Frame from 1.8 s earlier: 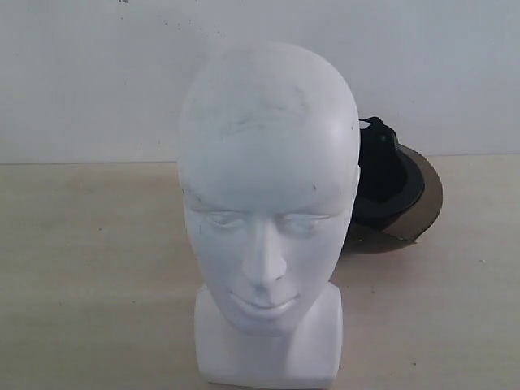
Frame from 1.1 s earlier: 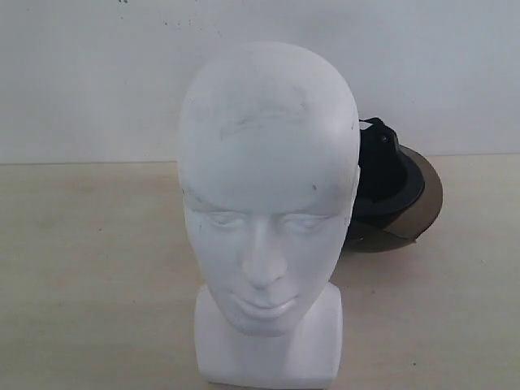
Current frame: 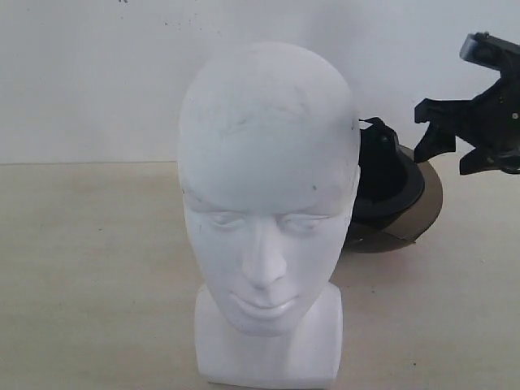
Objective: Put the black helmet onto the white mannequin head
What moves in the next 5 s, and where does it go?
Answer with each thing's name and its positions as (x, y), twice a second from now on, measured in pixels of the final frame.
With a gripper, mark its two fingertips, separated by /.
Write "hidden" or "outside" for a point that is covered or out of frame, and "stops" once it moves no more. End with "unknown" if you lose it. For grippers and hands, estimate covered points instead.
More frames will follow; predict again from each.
black helmet with tinted visor: (362, 187) (362, 187) (359, 185) (358, 185) (365, 189) (406, 208) (443, 226) (445, 227) (448, 231) stops
right gripper: (417, 159)/(461, 170) (405, 169)/(435, 190) (408, 174)/(424, 185) (408, 174)/(422, 192) (411, 185)/(422, 199) outside outside outside outside (470, 227)/(512, 256) (474, 249)/(505, 273)

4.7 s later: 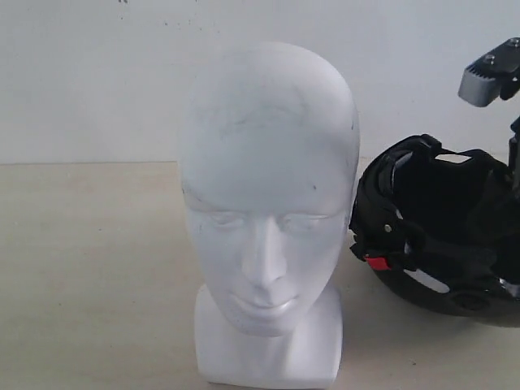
black helmet with tinted visor: (453, 233) (451, 231) (450, 229) (450, 227) (450, 227) (452, 227) (466, 221) (481, 216) (500, 203) (507, 149) (513, 96)
right gripper: (470, 227)/(512, 256) (476, 264)/(500, 285) (472, 274)/(493, 294) (474, 264)/(494, 288) (470, 275)/(489, 291) (470, 265)/(490, 284) (465, 240)/(481, 257) (459, 215)/(473, 229) (465, 189)/(476, 199) outside outside

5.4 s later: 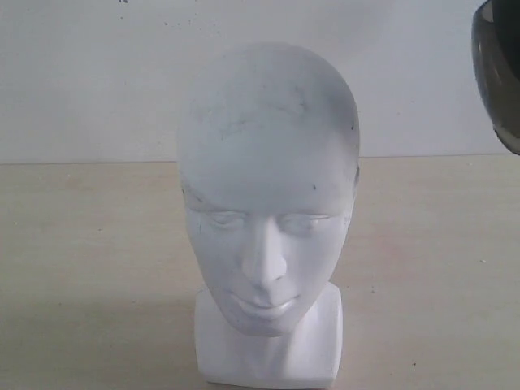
black helmet with tinted visor: (518, 53) (474, 26) (431, 0) hidden (414, 0) (401, 6) (259, 17) (85, 28) (96, 62) (140, 104) (180, 139)

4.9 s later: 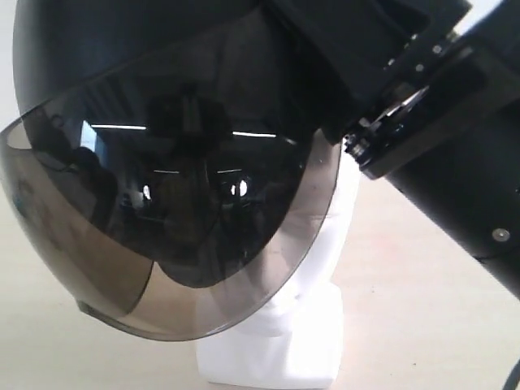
black helmet with tinted visor: (175, 138) (200, 145) (225, 152) (250, 158) (257, 160) (263, 160) (270, 158) (273, 155) (274, 153) (269, 153) (261, 154)
right gripper: (275, 18)/(264, 4) (318, 68)/(314, 54) (361, 118)/(364, 104) (404, 168)/(414, 154) (410, 171)/(421, 158) (415, 173)/(427, 159) (419, 166)/(430, 152) (418, 154)/(428, 139) (418, 146)/(427, 132) (413, 148)/(422, 134) (413, 137)/(424, 121)
left gripper: outside outside outside (266, 8)/(266, 32) (243, 4)/(245, 16) (223, 0)/(227, 2) outside outside outside outside outside

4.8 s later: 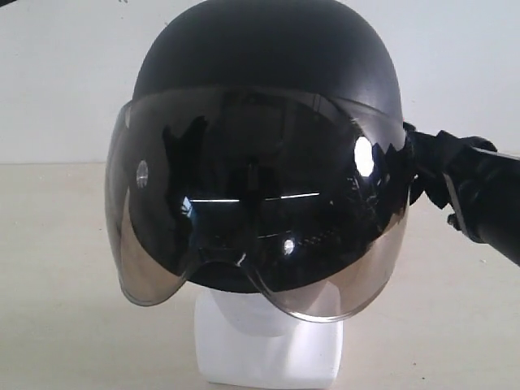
right gripper: (405, 151)/(414, 136) (424, 116)/(438, 98) (445, 101)/(462, 82) (420, 121)/(434, 102) (421, 152)/(435, 132) (430, 107)/(440, 92) (441, 42)/(447, 35) (413, 6)/(418, 9) (325, 14)/(336, 31) (238, 21)/(253, 53) (239, 24)/(253, 56)

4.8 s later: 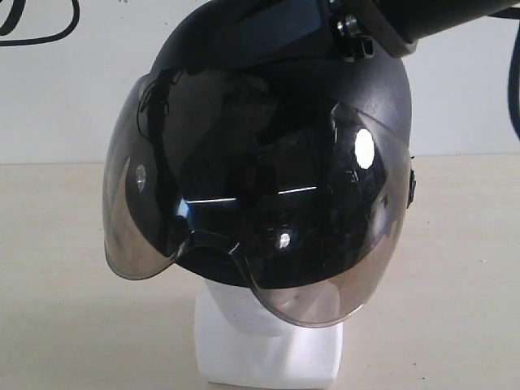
black helmet with tinted visor: (265, 158) (266, 159) (265, 163) (262, 167) (266, 169) (266, 169) (266, 169) (266, 169) (276, 167) (283, 166) (273, 167)
right gripper: (239, 22)/(253, 55) (240, 28)/(252, 58) (239, 88)/(253, 118) (237, 195)/(252, 227) outside outside outside (500, 63)/(507, 42) (453, 77)/(457, 81) (416, 85)/(417, 108) (417, 69)/(417, 88)
left gripper: outside outside outside outside (150, 0)/(150, 11) (115, 24)/(115, 42) (76, 4)/(76, 24) (81, 12)/(82, 32) (121, 54)/(121, 74) (145, 83)/(145, 104) (112, 65)/(112, 86)

